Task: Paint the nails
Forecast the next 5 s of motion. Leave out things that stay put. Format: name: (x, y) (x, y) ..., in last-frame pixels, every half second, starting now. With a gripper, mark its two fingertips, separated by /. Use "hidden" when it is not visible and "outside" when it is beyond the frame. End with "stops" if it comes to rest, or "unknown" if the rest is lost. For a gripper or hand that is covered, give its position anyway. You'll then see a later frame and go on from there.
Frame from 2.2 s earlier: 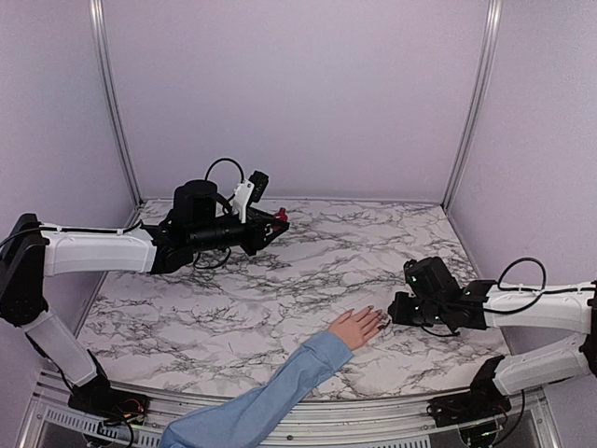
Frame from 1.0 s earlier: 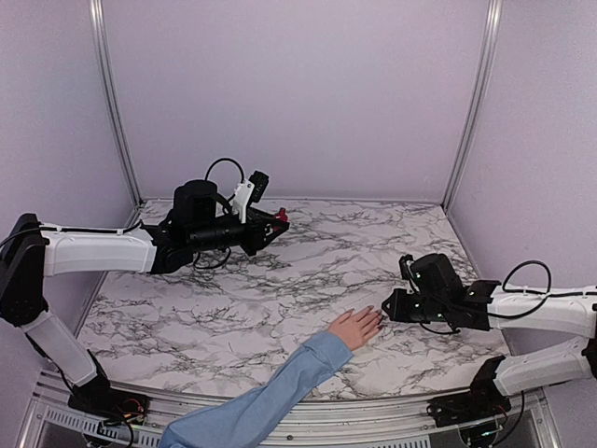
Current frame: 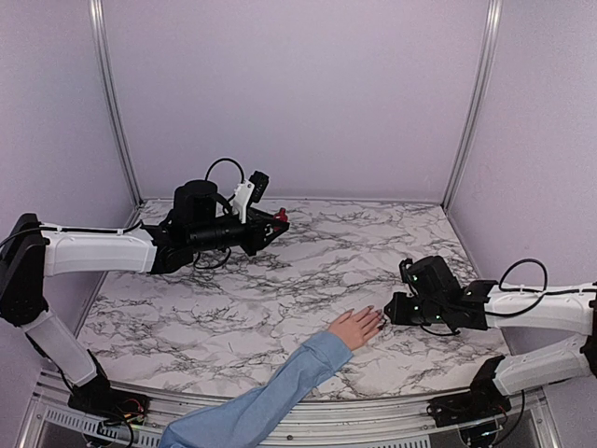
red nail polish bottle: (280, 218) (280, 218) (280, 218) (280, 218) (280, 218) (280, 218) (279, 218) (282, 219) (282, 213) (280, 213) (269, 210)
white nail polish brush cap: (390, 311) (392, 310) (391, 309) (391, 310) (393, 308) (393, 305) (398, 293) (391, 232) (384, 208) (382, 228) (393, 289)
robot's left gripper: (282, 223)/(286, 226) (282, 223)/(286, 226) (282, 223)/(286, 226) (282, 223)/(286, 226) (282, 223)/(286, 226) (282, 223)/(286, 226) (281, 222)/(285, 225) (284, 223)/(288, 226) (287, 215)/(289, 219) (286, 217)/(288, 221) (269, 212)/(274, 215)
robot's right gripper: (386, 309)/(391, 310) (387, 308)/(392, 309) (387, 307)/(391, 308) (387, 308)/(392, 309) (389, 307)/(393, 307) (389, 303)/(394, 304) (395, 288)/(400, 289) (388, 229)/(392, 229) (370, 173)/(374, 172) (379, 224)/(382, 222) (393, 295)/(396, 294)

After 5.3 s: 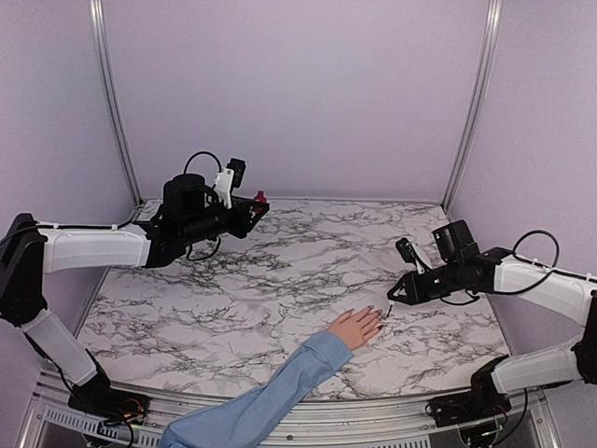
red nail polish bottle: (259, 203) (247, 191) stops
white nail polish brush cap: (394, 299) (392, 297) (393, 300) (390, 303) (388, 307) stops
robot's left gripper: (261, 205)/(266, 207) (250, 195)/(255, 195) stops
robot's right gripper: (390, 295)/(393, 295) (386, 294)/(390, 294) (387, 297)/(391, 296) (385, 301)/(389, 300) (382, 304)/(385, 303) (381, 309)/(385, 308) (382, 310)/(386, 309) (385, 309)/(388, 309) (388, 308)/(392, 308) (384, 304)/(388, 304) (382, 306)/(385, 306)

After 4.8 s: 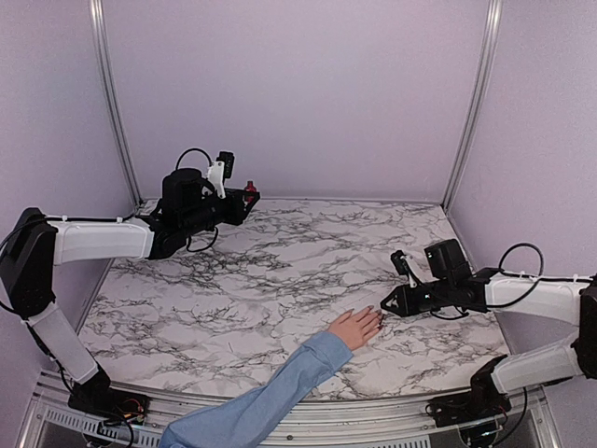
red nail polish bottle: (249, 192) (249, 192) (249, 192) (249, 192) (250, 193) (250, 193) (250, 193) (248, 191) (273, 208) (305, 229) (313, 237)
white nail polish brush cap: (387, 307) (388, 308) (389, 310) (390, 311) (391, 311) (392, 308) (395, 290) (399, 237) (375, 190) (336, 167) (320, 193)
robot's left gripper: (252, 195)/(256, 195) (252, 195)/(256, 195) (252, 195)/(256, 196) (252, 195)/(256, 196) (252, 196)/(257, 197) (252, 196)/(257, 197) (252, 197)/(257, 198) (248, 194)/(253, 195) (279, 216)/(282, 220) (313, 235)/(315, 241) (318, 241)/(320, 248)
robot's right gripper: (382, 305)/(386, 304) (382, 307)/(386, 307) (383, 307)/(387, 306) (385, 308)/(389, 308) (386, 308)/(390, 307) (388, 306)/(391, 306) (392, 291)/(396, 290) (399, 245)/(403, 244) (386, 161)/(388, 160) (330, 163)/(330, 161) (315, 191)/(315, 187)

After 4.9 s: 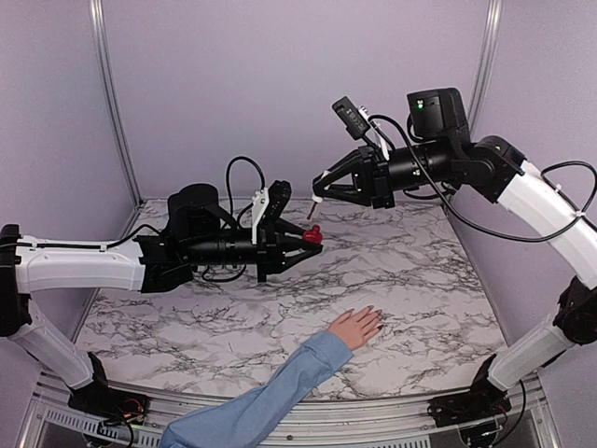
red nail polish bottle: (312, 237) (313, 239) (314, 237) (314, 236) (317, 237) (319, 239) (322, 240) (323, 241) (323, 240) (323, 236) (324, 230)
white nail polish brush cap: (319, 192) (324, 197) (327, 202) (328, 203) (329, 207) (330, 210) (330, 214) (329, 223) (328, 224) (329, 220) (329, 214)
robot's left gripper: (318, 241)/(320, 248) (320, 243)/(322, 250) (320, 241)/(322, 248) (321, 240)/(323, 247) (324, 245)/(326, 251) (324, 244)/(326, 250) (328, 244)/(330, 250) (329, 245)/(331, 251) (330, 244)/(332, 250) (332, 234)/(334, 240) (332, 230)/(334, 236)
robot's right gripper: (315, 190)/(315, 186) (319, 195)/(320, 191) (323, 200)/(324, 196) (323, 203)/(324, 199) (322, 205)/(323, 201) (325, 211)/(326, 206) (324, 213)/(325, 209) (322, 226)/(323, 222) (322, 226)/(323, 221) (319, 230)/(322, 220) (321, 216)/(327, 197)

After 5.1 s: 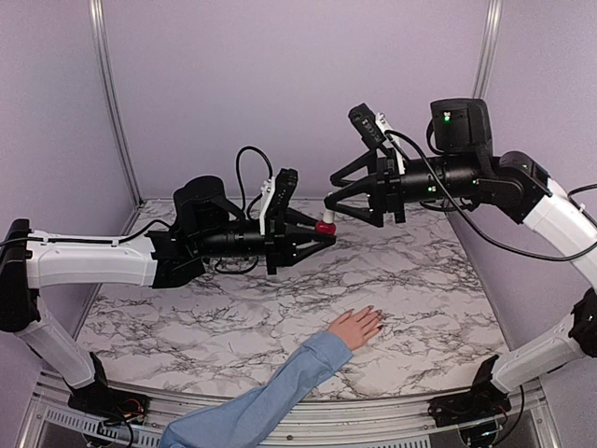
red nail polish bottle: (325, 229) (326, 228) (326, 231) (326, 219) (324, 203) (320, 195) (320, 193) (315, 191) (309, 192) (317, 209) (325, 219)
white nail polish brush cap: (329, 213) (329, 210) (330, 212) (330, 201) (326, 186) (322, 179) (323, 177) (319, 173) (312, 173) (322, 189) (330, 198)
robot's left gripper: (332, 232)/(333, 239) (335, 231)/(334, 239) (336, 235)/(335, 242) (336, 225)/(335, 231) (330, 201)/(333, 206) (321, 195)/(326, 198) (321, 194)/(328, 198) (317, 182)/(323, 186) (317, 195)/(317, 200) (330, 218)/(328, 224) (335, 223)/(331, 229)
robot's right gripper: (326, 203)/(332, 182) (325, 197)/(324, 177) (325, 205)/(323, 193) (324, 199)/(323, 194) (320, 177)/(322, 173) (314, 173)/(319, 171) (317, 173)/(323, 171) (324, 170)/(355, 151) (332, 173)/(342, 143) (326, 189)/(323, 164) (327, 195)/(322, 176)

